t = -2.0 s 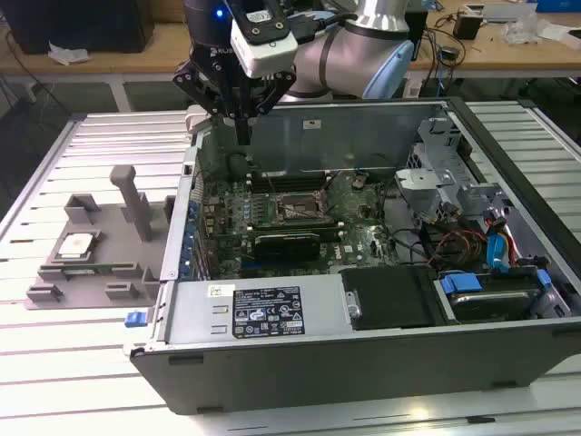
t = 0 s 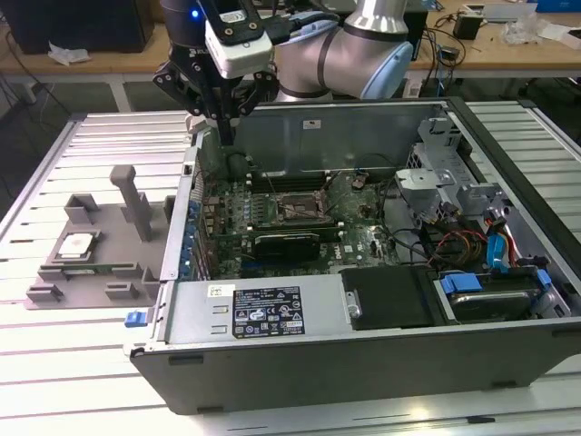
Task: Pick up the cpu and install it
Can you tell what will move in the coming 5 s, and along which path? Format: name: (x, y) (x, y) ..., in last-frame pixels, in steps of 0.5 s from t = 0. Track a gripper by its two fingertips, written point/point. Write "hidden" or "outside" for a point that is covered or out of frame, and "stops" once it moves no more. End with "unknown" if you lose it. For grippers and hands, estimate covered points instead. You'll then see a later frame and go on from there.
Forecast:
gripper: (229, 142)/(229, 142) (224, 142)/(224, 142) (219, 142)/(218, 142) (211, 142)/(210, 142) (204, 142)/(203, 142) (193, 142)/(193, 142) (180, 143)/(179, 143) (169, 143)/(169, 143) (158, 143)/(157, 143) (146, 143)/(146, 143) (135, 144)/(134, 144)

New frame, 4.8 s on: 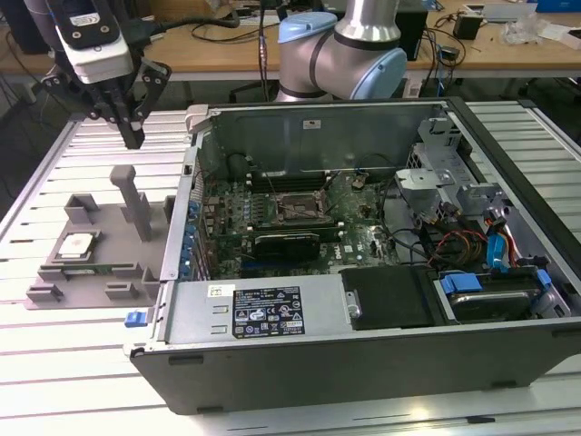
gripper: (139, 143)/(138, 143) (130, 144)/(129, 144) (119, 144)/(119, 144) (109, 144)/(109, 144) (97, 144)/(97, 144) (77, 145)/(76, 145) (61, 149)/(60, 149) (65, 159)/(65, 159) (67, 164)/(66, 164) (67, 174)/(67, 174) (69, 180)/(68, 180)

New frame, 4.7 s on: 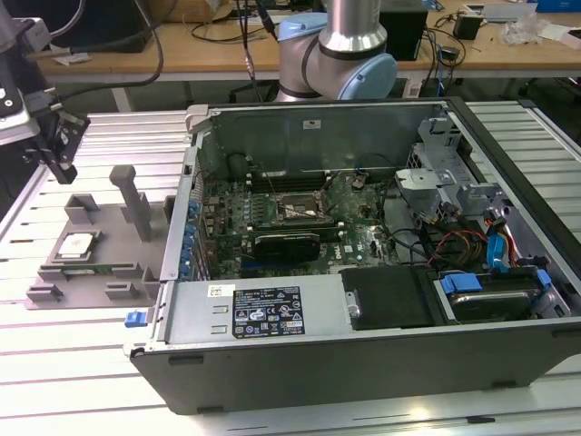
gripper: (68, 178)/(68, 178) (69, 180)/(68, 180) (69, 180)/(69, 180) (69, 181)/(69, 181) (62, 181)/(62, 181) (56, 181)/(56, 181) (50, 182)/(50, 182) (46, 183)/(45, 183) (43, 186)/(43, 186) (48, 193)/(47, 193) (51, 198)/(50, 198)

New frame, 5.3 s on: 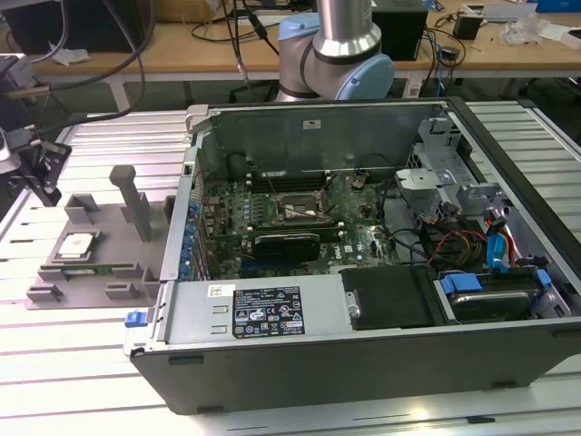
gripper: (52, 200)/(52, 200) (56, 206)/(56, 206) (60, 212)/(60, 212) (64, 218)/(64, 218) (67, 224)/(66, 224) (68, 231)/(68, 231) (72, 236)/(71, 236) (74, 240)/(73, 240) (74, 240)/(73, 240) (80, 240)/(67, 240) (87, 239)/(58, 239)

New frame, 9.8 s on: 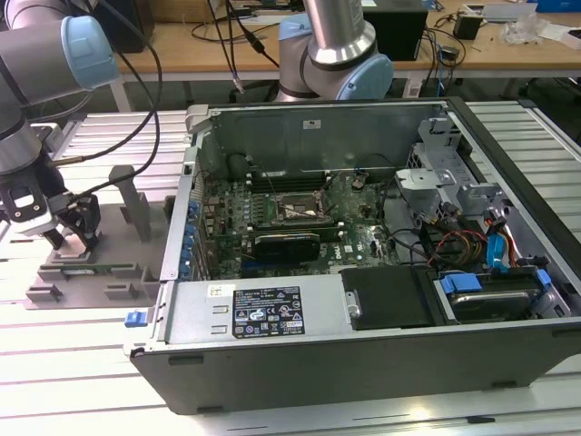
silver square CPU: (74, 244) (73, 243) (71, 241) (68, 236) (64, 232) (60, 226) (55, 221) (51, 214) (45, 205) (37, 195) (28, 183)
gripper: (89, 243)/(61, 244) (89, 243)/(61, 244) (87, 240)/(58, 240) (83, 235)/(55, 235) (80, 229)/(51, 229) (76, 223)/(46, 223) (73, 217)/(42, 218) (69, 212)/(38, 212) (63, 202)/(32, 203) (55, 189)/(22, 190) (49, 179)/(15, 179)

